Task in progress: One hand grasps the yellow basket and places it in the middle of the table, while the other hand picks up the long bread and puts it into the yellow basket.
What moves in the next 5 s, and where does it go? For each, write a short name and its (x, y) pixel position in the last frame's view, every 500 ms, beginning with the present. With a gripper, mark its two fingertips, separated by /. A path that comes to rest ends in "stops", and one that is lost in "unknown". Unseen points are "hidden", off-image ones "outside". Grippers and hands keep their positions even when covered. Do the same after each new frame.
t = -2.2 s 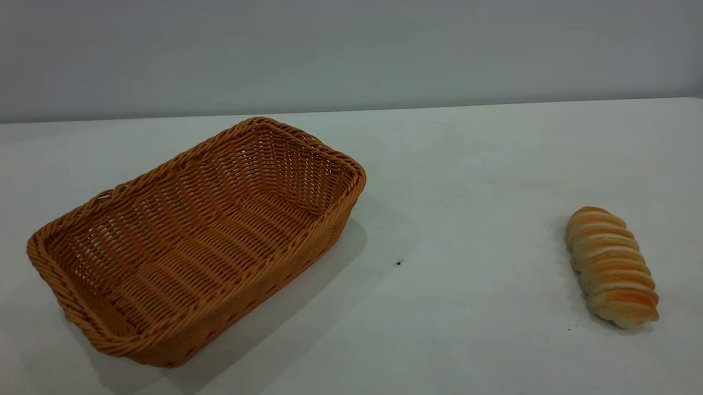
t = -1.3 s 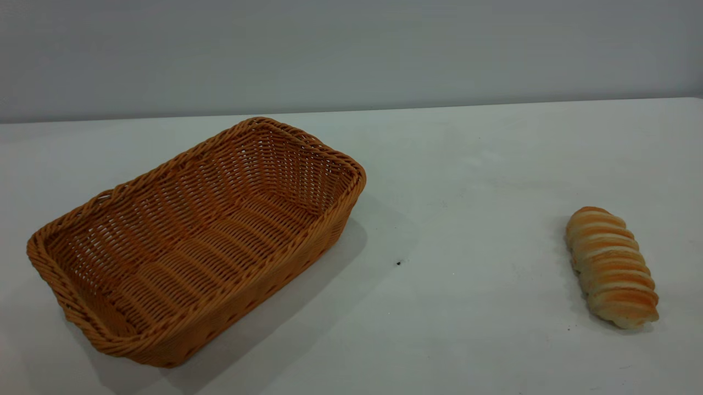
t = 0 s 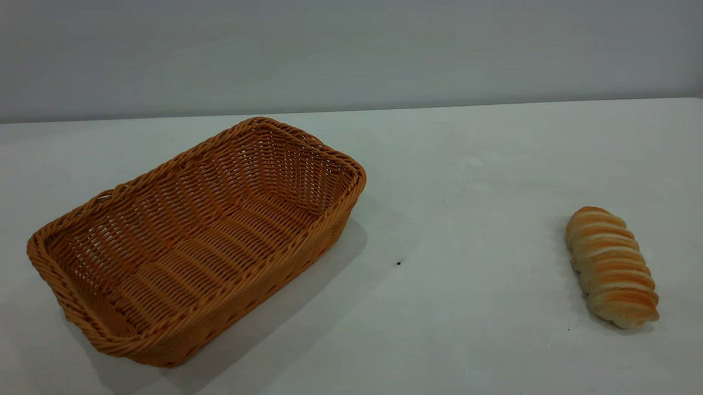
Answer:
yellow-brown wicker basket: (200, 241) (200, 241) (200, 241) (200, 241) (200, 241) (200, 241) (201, 240) (216, 233) (239, 230) (279, 228) (325, 224)
robot's left gripper: outside outside outside outside outside/(20, 265) (21, 282)/(77, 263) (46, 295)/(98, 275) (73, 298)/(117, 281) (97, 279)/(108, 274) (165, 267)/(175, 263) (194, 217)/(202, 215)

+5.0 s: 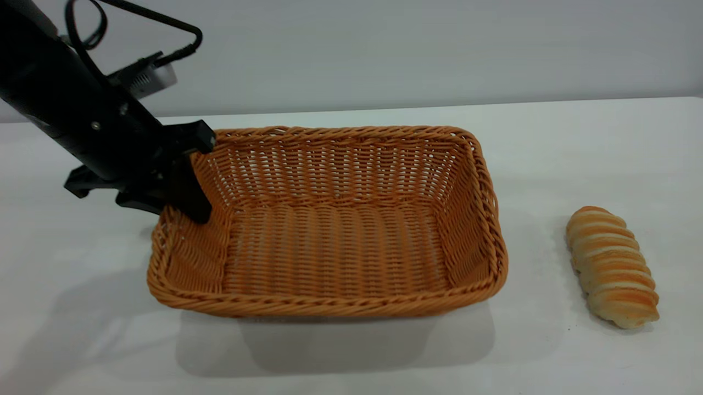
yellow-brown wicker basket: (328, 224) (335, 249) stops
long ridged bread: (612, 267) (612, 267) (612, 267) (612, 267) (612, 267) (612, 267) (612, 267) (612, 267) (613, 267) (617, 270) (626, 253)
robot's left gripper: (196, 218)/(204, 215) (199, 245)/(215, 241) (185, 249)/(232, 235) (161, 185)/(205, 179) (156, 163)/(199, 156) (155, 163)/(198, 155) (119, 85)/(165, 80) (4, 26)/(61, 29) outside/(41, 54) stops
robot's right gripper: outside outside outside outside (655, 150)/outside (610, 208)/(666, 192) (605, 226)/(660, 218) (592, 227)/(642, 221) (584, 256)/(631, 248) (592, 275)/(637, 266) (624, 265)/(629, 264)

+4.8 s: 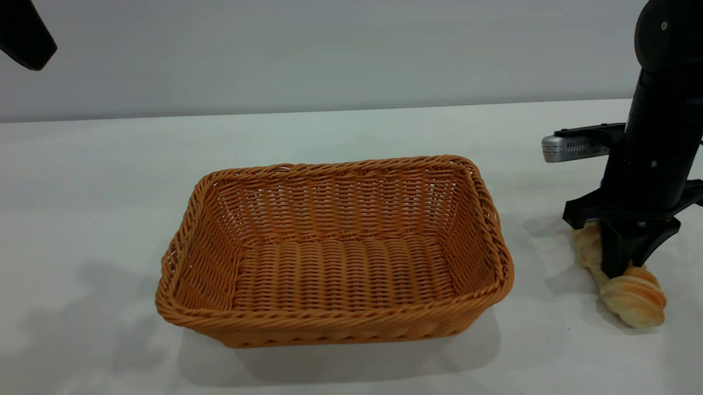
long ridged bread: (617, 270) (614, 181) (532, 108) (412, 157) (367, 207) (360, 273) stops
robot's left gripper: outside/(41, 56) outside/(42, 56) outside/(42, 56) outside/(52, 54) outside/(52, 55) outside/(51, 55) outside outside outside outside outside
robot's right gripper: (616, 271)/(625, 269) (634, 168)/(639, 167) (499, 103)/(503, 102) (379, 145)/(383, 144) (368, 205)/(374, 202) (353, 216)/(385, 199) (384, 192)/(414, 172) (477, 54)/(511, 38) outside outside outside

